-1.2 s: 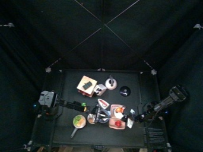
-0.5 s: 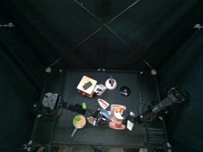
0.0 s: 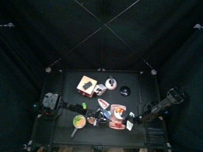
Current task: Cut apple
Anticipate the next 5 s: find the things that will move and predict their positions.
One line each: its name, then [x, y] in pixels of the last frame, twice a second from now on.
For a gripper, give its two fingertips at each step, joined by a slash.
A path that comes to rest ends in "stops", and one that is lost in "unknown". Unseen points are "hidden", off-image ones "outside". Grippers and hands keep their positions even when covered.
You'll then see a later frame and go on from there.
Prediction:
toy knife: [113, 121] [113, 121] [114, 121] [114, 121] [114, 122] [114, 122] [114, 122] [113, 122] [113, 122] [113, 119] [113, 115]
robot's left gripper: [108, 121]/[106, 125] [108, 121]/[106, 125] [108, 121]/[107, 125] [108, 121]/[107, 125] [108, 121]/[107, 125] [108, 121]/[107, 125] [108, 121]/[107, 125] [108, 121]/[106, 125] [106, 120]/[105, 125] [105, 118]/[104, 123] [103, 113]/[101, 118]
robot's right gripper: [122, 124]/[122, 123] [122, 124]/[123, 123] [122, 124]/[122, 124] [122, 124]/[123, 124] [122, 125]/[122, 125] [122, 125]/[122, 125] [122, 125]/[122, 125] [122, 125]/[122, 125] [120, 123]/[121, 122] [119, 122]/[120, 117] [119, 117]/[120, 112]

